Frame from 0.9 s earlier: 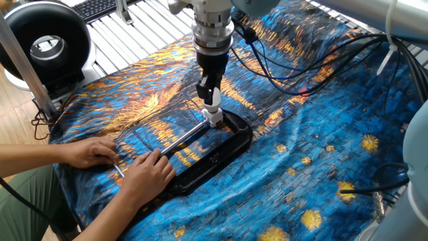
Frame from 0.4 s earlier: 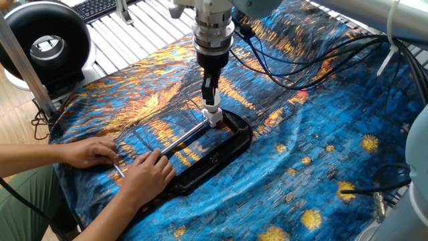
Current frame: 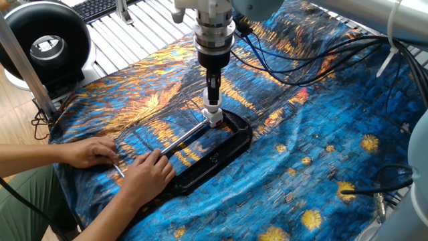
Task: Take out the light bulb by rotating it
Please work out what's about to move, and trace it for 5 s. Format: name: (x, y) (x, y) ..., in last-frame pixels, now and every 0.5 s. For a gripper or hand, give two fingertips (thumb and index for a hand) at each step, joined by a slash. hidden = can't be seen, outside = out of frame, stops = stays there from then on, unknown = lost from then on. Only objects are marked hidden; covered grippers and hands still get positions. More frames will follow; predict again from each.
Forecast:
white light bulb: (212, 100) (213, 100) (213, 98) (215, 96) (218, 90) (221, 86) (223, 88) (226, 93) (235, 102) (243, 109) (243, 104)
hand on the left: (112, 161)/(118, 161) (112, 161)/(118, 161) (112, 161)/(118, 161) (112, 161)/(118, 161) (111, 162)/(117, 162) (109, 163)/(116, 163) (109, 163)/(115, 164) (108, 166)/(113, 166) stops
gripper: (214, 96)/(214, 94) (216, 94)/(216, 92) (218, 93)/(217, 90) (219, 91)/(219, 89) (221, 88)/(221, 87) (225, 84)/(225, 82) (230, 87)/(230, 84) (231, 96)/(234, 84) (230, 100)/(234, 83) (228, 98)/(233, 84) (226, 91)/(231, 84)

